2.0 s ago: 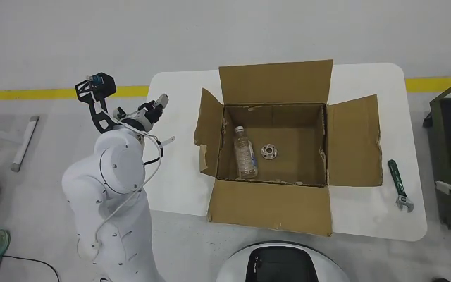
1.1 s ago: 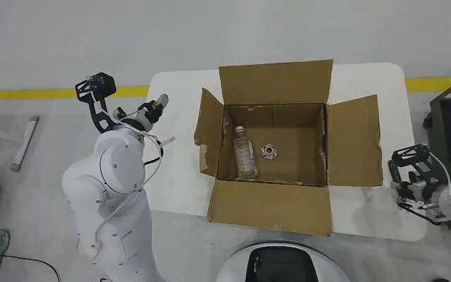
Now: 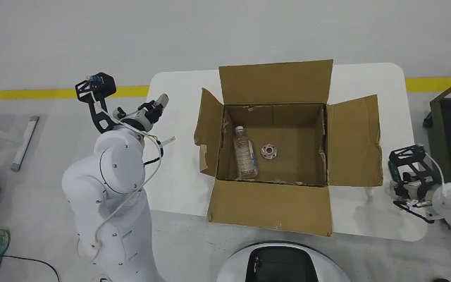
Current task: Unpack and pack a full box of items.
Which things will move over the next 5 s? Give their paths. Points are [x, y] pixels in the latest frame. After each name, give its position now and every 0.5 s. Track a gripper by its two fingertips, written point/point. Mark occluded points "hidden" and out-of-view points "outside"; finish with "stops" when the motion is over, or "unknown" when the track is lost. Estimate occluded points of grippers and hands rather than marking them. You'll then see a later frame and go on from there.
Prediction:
green-handled adjustable wrench: [400, 187] [399, 186] [415, 137] [403, 110] [307, 137] [292, 142] [294, 146] [295, 146] [295, 146] hidden hidden
robot's left gripper: [123, 117]/[169, 97] [123, 117]/[169, 97] [123, 117]/[169, 97] [123, 117]/[169, 97] [123, 117]/[169, 97] [123, 117]/[169, 97] [123, 117]/[169, 97] [123, 117]/[169, 97] [123, 117]/[169, 97] [123, 117]/[170, 97] [142, 122]/[174, 109]
robot's right gripper: [389, 185]/[409, 181] [396, 184]/[400, 183] [407, 140]/[410, 139] [398, 109]/[401, 107] [304, 133]/[306, 133] [290, 141]/[293, 140] [282, 141]/[298, 136] [406, 92]/[407, 92] [367, 132]/[367, 132] [300, 151]/[300, 151] [347, 101]/[347, 101]

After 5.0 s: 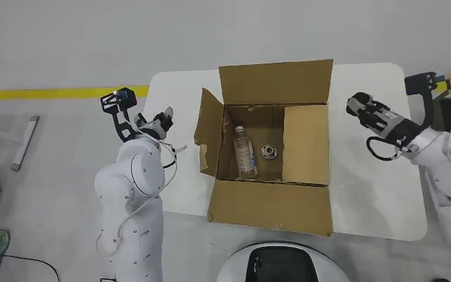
cardboard box: [270, 146] [272, 147] [276, 147] [275, 157] [275, 167] [275, 167] [275, 167] [276, 165] [277, 160] [277, 153] [276, 145]
robot's left gripper: [142, 122]/[174, 109] [210, 128]/[210, 128] [240, 134]/[245, 135] [199, 126]/[243, 129] [172, 131]/[217, 132] [173, 125]/[220, 136] [152, 168]/[192, 197] [183, 174]/[214, 210] [184, 152]/[223, 186] [185, 126]/[228, 153] [191, 131]/[232, 155]
robot's right gripper: [347, 101]/[347, 101] [348, 87]/[348, 87] [330, 76]/[331, 76] [326, 81]/[326, 81] [311, 116]/[311, 116] [309, 124]/[309, 124] [307, 127]/[307, 127] [305, 128]/[305, 128] [306, 125]/[307, 125] [315, 116]/[315, 116] [296, 131]/[296, 130]

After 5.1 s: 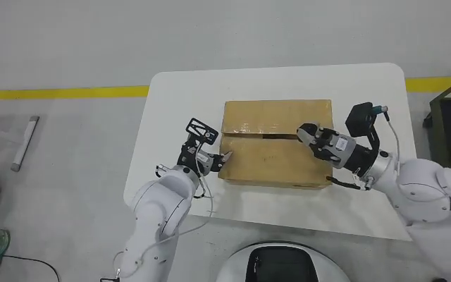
clear packing tape strip: hidden hidden hidden hidden hidden hidden hidden [214, 139] [214, 132] [222, 132] [236, 139]
robot's left gripper: [192, 132]/[233, 156] [190, 132]/[231, 156] [190, 132]/[230, 156] [189, 133]/[230, 156] [177, 127]/[221, 151] [162, 129]/[205, 153] [173, 131]/[206, 157] [186, 124]/[219, 150] [173, 119]/[216, 136] [180, 114]/[225, 133] [200, 102]/[245, 128]
robot's right gripper: [295, 131]/[296, 131] [281, 134]/[281, 134] [275, 134]/[275, 133] [279, 124]/[279, 124] [277, 129]/[277, 129] [278, 130]/[278, 130] [278, 131]/[279, 130] [277, 132]/[277, 132] [276, 130]/[276, 130] [278, 130]/[278, 129] [290, 118]/[290, 118]

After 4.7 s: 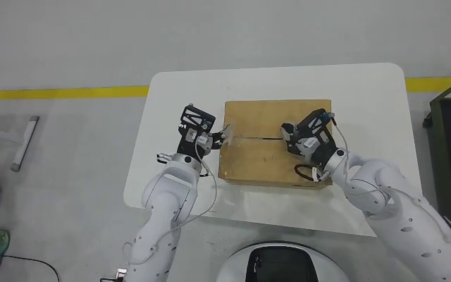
cardboard box: [276, 144] [276, 144] [276, 144] [276, 144] [279, 144] [283, 144] stops
clear packing tape strip: [228, 135] [241, 141] [243, 142] [244, 142] [250, 141] [258, 140] [266, 138] [267, 138] [268, 139] [270, 138] [275, 138]
robot's left gripper: [187, 107]/[233, 128] [200, 102]/[246, 128] [171, 103]/[221, 123] [163, 112]/[213, 131] [163, 113]/[214, 132] [177, 111]/[226, 132] [189, 110]/[237, 134] [200, 128]/[243, 160] [205, 136]/[243, 165] [201, 134]/[240, 162] [198, 134]/[237, 160]
robot's right gripper: [279, 129]/[280, 128] [290, 123]/[300, 115] [272, 168]/[283, 139] [256, 157]/[263, 139] [265, 142]/[265, 142] [286, 134]/[286, 133] [301, 129]/[301, 128] [301, 129]/[301, 129] [302, 129]/[302, 129] [310, 133]/[310, 132] [320, 134]/[320, 134]

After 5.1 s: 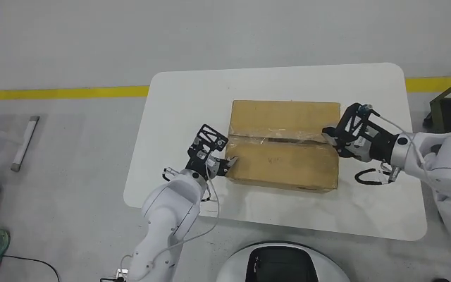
cardboard box: [284, 145] [285, 146] [285, 146] [285, 146] [285, 146] [285, 146] [283, 146] [281, 146] [276, 146] [271, 146] [269, 147]
clear packing tape strip: [276, 137] [280, 140] [280, 142] [280, 143] [280, 144] [282, 141] [280, 141] [279, 141] [274, 142] [269, 142] [268, 143]
robot's left gripper: [198, 134]/[237, 160] [194, 129]/[236, 155] [197, 109]/[243, 139] [253, 117]/[259, 122] [257, 129]/[257, 129] [255, 130]/[256, 130] stops
robot's right gripper: [321, 135]/[322, 134] [326, 137]/[326, 136] [323, 143]/[323, 142] [323, 143]/[323, 143] [323, 143]/[323, 143] [322, 147]/[330, 134] [340, 144]/[357, 119] [324, 154]/[337, 133] [318, 147]/[328, 130] [307, 152]/[316, 133] [304, 145]/[304, 144]

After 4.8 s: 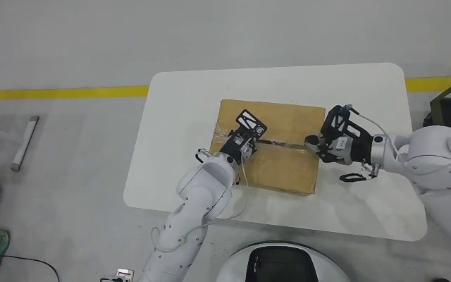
cardboard box: [268, 147] [271, 149] [275, 151] [276, 152] [276, 152] [276, 152] [276, 152] [275, 150] stops
clear packing tape strip: [266, 142] [270, 144] [273, 146] [274, 147] [275, 147] [275, 147] [274, 147] [274, 146] stops
robot's left gripper: [253, 129]/[253, 129] [253, 129]/[253, 129] [253, 129]/[254, 129] [253, 129]/[253, 129] [253, 129]/[254, 129] [244, 120]/[260, 133] [236, 107]/[275, 141] [248, 114]/[281, 149] [246, 111]/[281, 146] [243, 108]/[280, 143] [183, 107]/[230, 134]
robot's right gripper: [303, 145]/[304, 144] [309, 144]/[309, 143] [311, 153]/[311, 153] [315, 159]/[315, 159] [321, 162]/[321, 161] [320, 161]/[320, 161] [320, 161]/[320, 161] [320, 162]/[321, 161] [321, 164]/[334, 146] [336, 150]/[362, 117] [326, 130]/[330, 125]

